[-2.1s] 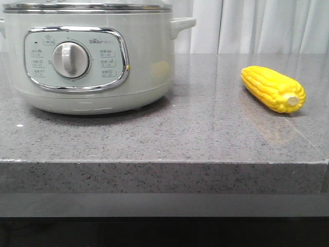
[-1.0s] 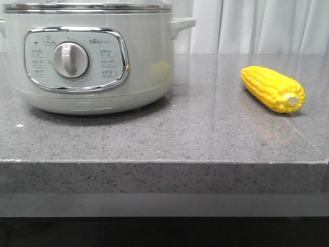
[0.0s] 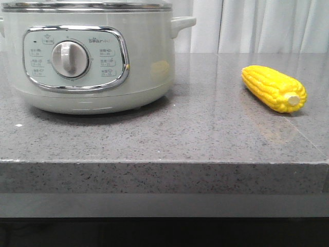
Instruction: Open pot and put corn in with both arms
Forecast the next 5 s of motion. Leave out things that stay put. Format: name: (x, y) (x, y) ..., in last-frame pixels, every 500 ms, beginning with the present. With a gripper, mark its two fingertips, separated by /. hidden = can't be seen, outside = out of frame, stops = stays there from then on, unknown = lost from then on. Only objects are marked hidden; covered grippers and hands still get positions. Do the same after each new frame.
glass pot lid with metal rim: (87, 4) (87, 4) (87, 4) (87, 4) (87, 4) (87, 4) hidden hidden hidden (23, 3) hidden

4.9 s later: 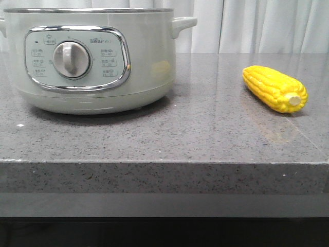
yellow corn cob: (273, 89) (276, 89) (275, 81) hidden hidden hidden hidden hidden hidden hidden hidden
robot's right gripper: outside (274, 65)/(309, 70) (267, 71)/(288, 75) outside outside outside outside outside outside outside outside

